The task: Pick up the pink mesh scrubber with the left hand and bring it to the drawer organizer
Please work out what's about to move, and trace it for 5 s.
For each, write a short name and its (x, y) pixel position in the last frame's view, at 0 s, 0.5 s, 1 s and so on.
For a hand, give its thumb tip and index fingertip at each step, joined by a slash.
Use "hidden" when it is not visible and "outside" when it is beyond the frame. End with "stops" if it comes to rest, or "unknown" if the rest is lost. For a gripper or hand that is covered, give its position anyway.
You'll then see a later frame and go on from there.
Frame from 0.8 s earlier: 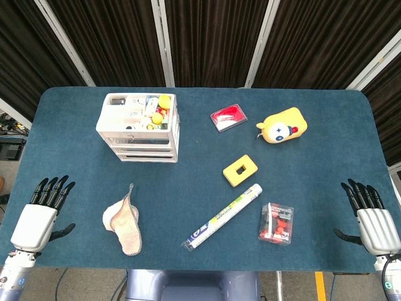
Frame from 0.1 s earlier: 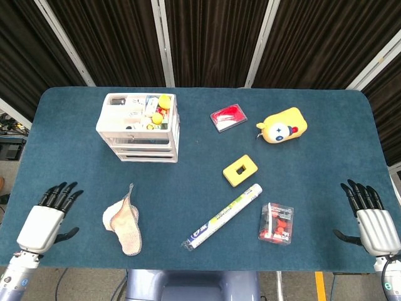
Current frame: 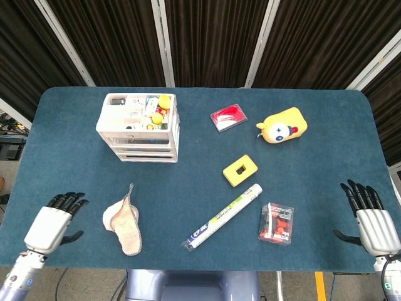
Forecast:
pink mesh scrubber: (124, 224) (124, 224) (125, 226) (133, 205) (138, 183) (137, 180) stops
left robot hand: (83, 232)/(88, 201) (110, 242)/(119, 217) (120, 228)/(127, 217) (131, 203)/(136, 199) (134, 183)/(140, 178) (133, 179)/(138, 174) stops

